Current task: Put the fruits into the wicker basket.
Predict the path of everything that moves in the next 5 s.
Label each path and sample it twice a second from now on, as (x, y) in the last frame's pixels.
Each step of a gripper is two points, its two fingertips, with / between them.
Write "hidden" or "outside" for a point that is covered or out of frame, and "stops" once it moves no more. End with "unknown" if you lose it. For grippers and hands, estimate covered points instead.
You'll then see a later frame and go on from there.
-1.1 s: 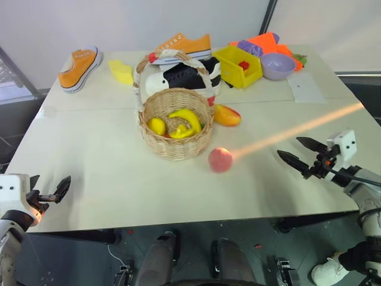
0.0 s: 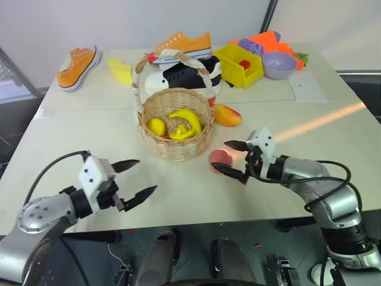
pink peach: (220, 160) (207, 148) (190, 133) (173, 118) (162, 111) (162, 111) (161, 111) (159, 111) (158, 110) (168, 109) (221, 102)
yellow-red mango: (225, 115) hidden hidden hidden (221, 115) (222, 113) (227, 110) (198, 121) (182, 116) (183, 113) (235, 108)
wicker basket: (176, 116) (176, 116) (176, 116) (176, 116) (171, 117) (171, 117) (170, 117) (167, 116) (167, 116) (178, 115) (229, 108)
yellow banana: (189, 119) (189, 119) (189, 119) (189, 119) (185, 119) (185, 119) (185, 119) hidden hidden (193, 119) (242, 115)
yellow lemon: (156, 126) (156, 126) (156, 126) (156, 126) (152, 128) (152, 128) (151, 128) (149, 129) (149, 129) (159, 126) (208, 114)
yellow pepper: (181, 133) (181, 133) (181, 133) (181, 133) (177, 133) (177, 133) (176, 133) (174, 133) (174, 133) (183, 131) (228, 122)
left gripper: (140, 161)/(158, 185) (145, 157)/(163, 182) (144, 149)/(164, 173) (143, 141)/(165, 163) (163, 138)/(184, 161) (166, 133)/(188, 155) (155, 136)/(176, 155) (129, 135)/(150, 153) (139, 131)/(161, 151) (148, 130)/(170, 150) (151, 131)/(172, 151)
right gripper: (224, 143)/(210, 163) (216, 131)/(201, 153) (204, 113)/(188, 137) (193, 95)/(176, 122) (242, 109)/(226, 126) (231, 106)/(218, 119) (240, 107)/(227, 120) (219, 114)/(207, 132) (220, 98)/(204, 117) (220, 89)/(202, 106) (270, 96)/(253, 109)

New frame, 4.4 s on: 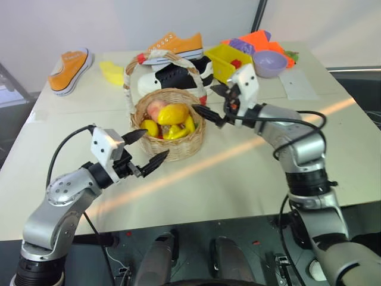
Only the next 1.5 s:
pink peach: (157, 110) (211, 103) (264, 97) (305, 91)
yellow-red mango: (173, 114) (225, 109) (277, 104) (317, 98)
wicker basket: (167, 116) (219, 109) (270, 102) (310, 95)
yellow banana: (183, 120) (232, 116) (282, 111) (319, 107)
yellow lemon: (149, 129) (198, 117) (247, 105) (285, 95)
yellow pepper: (174, 133) (219, 124) (265, 115) (299, 107)
left gripper: (148, 130)/(170, 150) (150, 131)/(172, 151) (153, 132)/(173, 152) (146, 138)/(166, 155)
right gripper: (210, 87)/(192, 105) (260, 95)/(243, 108) (311, 102)/(294, 111) (350, 124)/(326, 128)

